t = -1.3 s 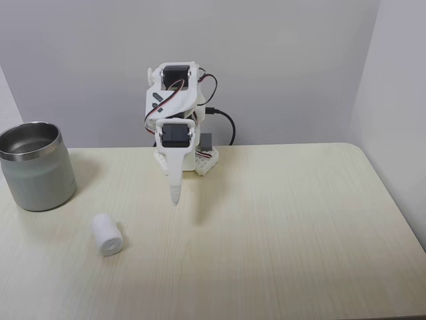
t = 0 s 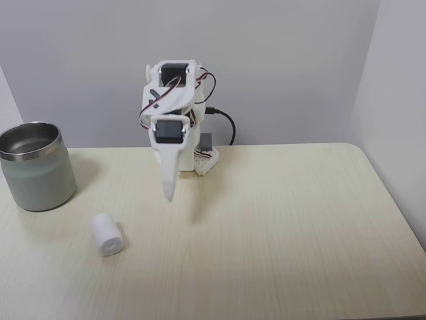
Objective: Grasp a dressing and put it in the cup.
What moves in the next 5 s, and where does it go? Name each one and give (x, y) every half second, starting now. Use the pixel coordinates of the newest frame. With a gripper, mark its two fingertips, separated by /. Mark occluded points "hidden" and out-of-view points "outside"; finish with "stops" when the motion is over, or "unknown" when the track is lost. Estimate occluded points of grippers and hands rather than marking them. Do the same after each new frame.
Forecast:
white gauze roll: (106, 234) (106, 234) (106, 234) (107, 234) (108, 235) (113, 231) (99, 188) (57, 129) (41, 109) hidden hidden
white robot gripper: (170, 201)/(171, 197) (134, 173)/(145, 172) (93, 187)/(120, 179) (82, 217)/(114, 199) (90, 245)/(117, 220) (105, 243)/(118, 227) (90, 201)/(106, 185) (46, 141)/(69, 130) (30, 117)/(51, 114) (15, 118)/(47, 114) (3, 119)/(44, 115)

